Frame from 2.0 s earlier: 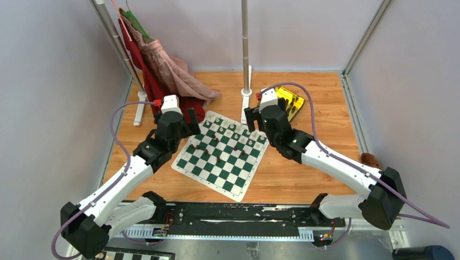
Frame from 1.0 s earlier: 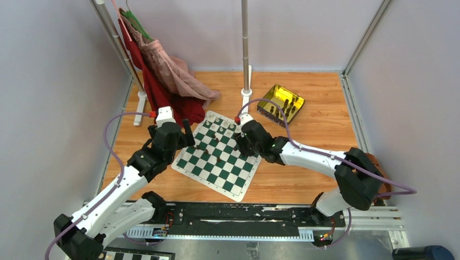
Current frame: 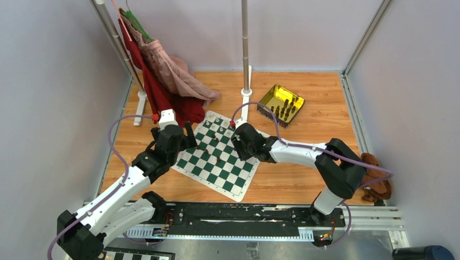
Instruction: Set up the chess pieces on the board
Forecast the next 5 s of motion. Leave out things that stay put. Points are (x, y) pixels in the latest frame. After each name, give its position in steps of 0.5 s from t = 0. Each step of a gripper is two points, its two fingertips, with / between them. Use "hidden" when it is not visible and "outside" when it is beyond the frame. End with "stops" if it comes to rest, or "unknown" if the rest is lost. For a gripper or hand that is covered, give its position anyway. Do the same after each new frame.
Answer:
right gripper: (240, 157)/(248, 159) (240, 153)/(247, 155) (241, 152)/(246, 154) (243, 152)/(248, 154) (244, 170)/(248, 172) (243, 181)/(247, 183) (240, 184)/(244, 185) (237, 182)/(242, 184) (236, 180)/(244, 182) (236, 163)/(244, 165) (233, 156)/(241, 158)

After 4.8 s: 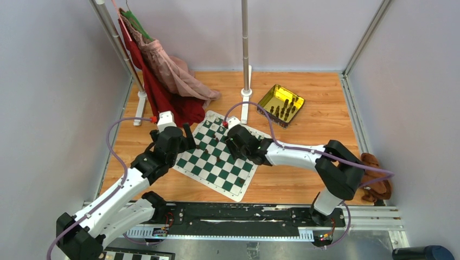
right gripper: (233, 157)/(241, 159) (233, 153)/(241, 155) (232, 151)/(240, 153) (233, 149)/(238, 151) (236, 153)/(240, 155) (235, 171)/(239, 173) (234, 182)/(238, 184) (232, 181)/(237, 183) (231, 180)/(235, 182) (228, 177)/(235, 179) (224, 168)/(232, 170)

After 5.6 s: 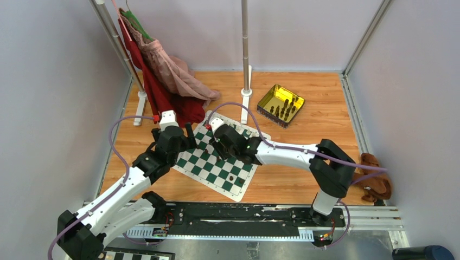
right gripper: (220, 157)/(228, 159) (217, 149)/(225, 150) (214, 141)/(222, 143) (214, 140)/(221, 142) (214, 139)/(221, 141) (215, 139)/(220, 141) (216, 139)/(220, 141) (219, 143)/(223, 145) (225, 159)/(229, 160) (228, 178)/(232, 179) (226, 177)/(231, 179)

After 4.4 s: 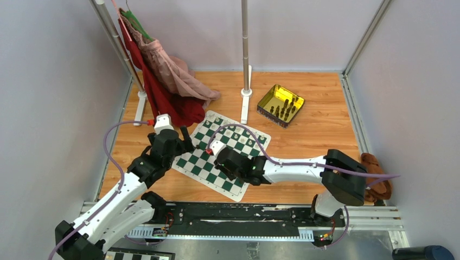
left gripper: (150, 134)/(183, 127) (150, 136)/(182, 128) (150, 136)/(182, 128) (151, 137)/(183, 129) (151, 137)/(183, 129) (152, 136)/(184, 129) (158, 132)/(191, 126) (171, 126)/(202, 121) (195, 131)/(214, 132) (205, 135)/(217, 138) (208, 136)/(217, 138)
right gripper: (228, 177)/(232, 179) (227, 178)/(231, 179) (224, 176)/(228, 178) (222, 174)/(226, 177) (222, 174)/(226, 176) (221, 173)/(228, 176) (224, 167)/(232, 169) (232, 157)/(240, 159) (238, 150)/(247, 151) (240, 147)/(249, 148) (240, 146)/(249, 147)

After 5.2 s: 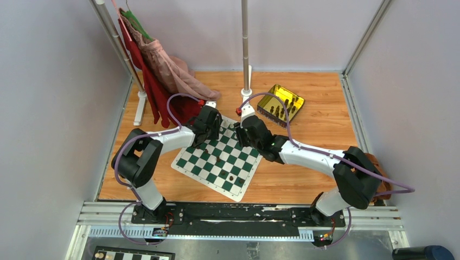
left gripper: (209, 136)/(217, 139) (211, 136)/(216, 139) (211, 135)/(215, 138) (210, 135)/(214, 138) (200, 142)/(204, 145) (195, 158)/(200, 160) (201, 167)/(205, 169) (205, 167)/(210, 169) (206, 166)/(211, 168) stops
right gripper: (240, 146)/(249, 147) (240, 146)/(249, 147) (240, 146)/(249, 147) (241, 147)/(250, 148) (245, 150)/(253, 150) (246, 151)/(254, 152) stops

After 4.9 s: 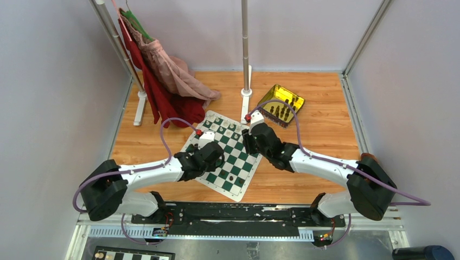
left gripper: (205, 165)/(213, 169) (211, 164)/(218, 168) (218, 162)/(226, 166) (220, 161)/(228, 165) (217, 159)/(225, 163) (216, 159)/(224, 163) (216, 159)/(221, 162) (216, 159)/(221, 161) (214, 157)/(219, 160) (202, 158)/(207, 160) (189, 160)/(193, 162)

